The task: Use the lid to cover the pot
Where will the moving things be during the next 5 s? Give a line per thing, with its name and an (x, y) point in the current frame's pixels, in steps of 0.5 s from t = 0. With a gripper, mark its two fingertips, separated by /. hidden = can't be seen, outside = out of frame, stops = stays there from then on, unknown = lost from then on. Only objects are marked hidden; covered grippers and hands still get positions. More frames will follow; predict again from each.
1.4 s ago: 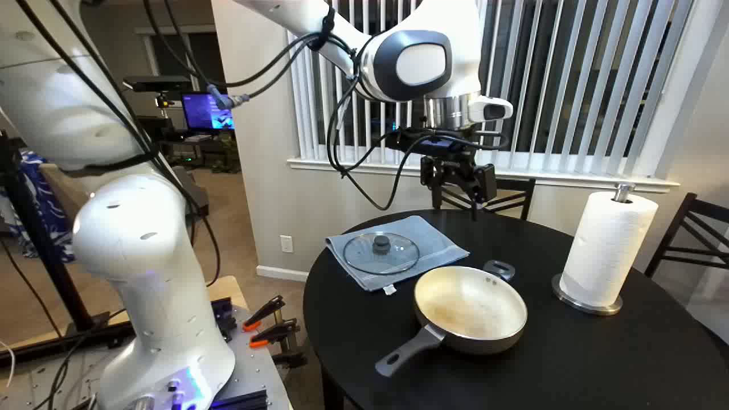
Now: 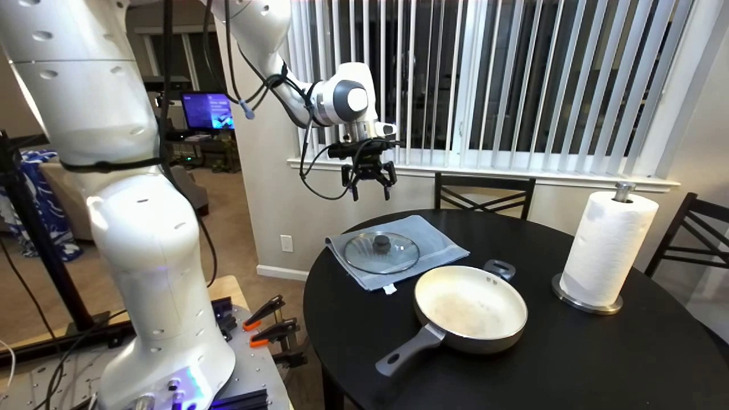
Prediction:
gripper: (387, 200)/(358, 200) (377, 214)/(351, 215) (394, 221)/(368, 221) (390, 237)/(366, 235) (396, 242)/(372, 240) (401, 244)/(377, 242) (400, 244)/(376, 242) (398, 243)/(373, 241) (393, 244)/(368, 242) (391, 245)/(370, 243) (390, 245)/(375, 244)

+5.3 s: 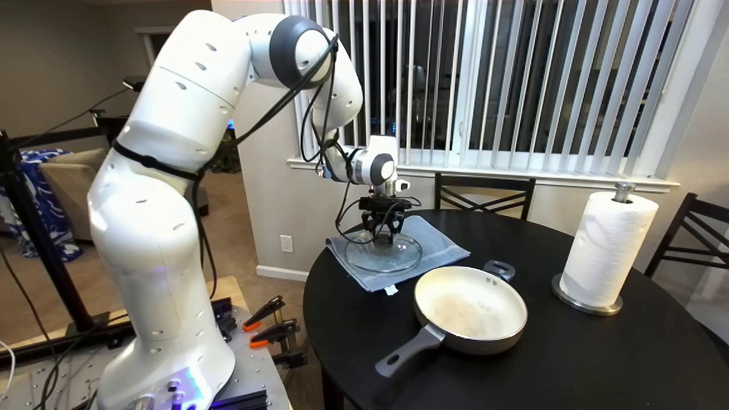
glass lid with gray knob: (383, 251) (397, 231) (419, 237) (442, 244) (459, 264) (467, 286) (472, 295) (475, 296) (474, 297) (471, 299) (468, 300)
gripper: (391, 243)/(376, 242) (404, 221)/(388, 221) (417, 214)/(399, 212) (452, 224)/(433, 219) (467, 256)/(449, 248) (475, 279)/(458, 268) (478, 291)/(462, 279) (481, 289)/(465, 277) (480, 289)/(465, 277) (475, 292)/(460, 280) (474, 292)/(459, 280)

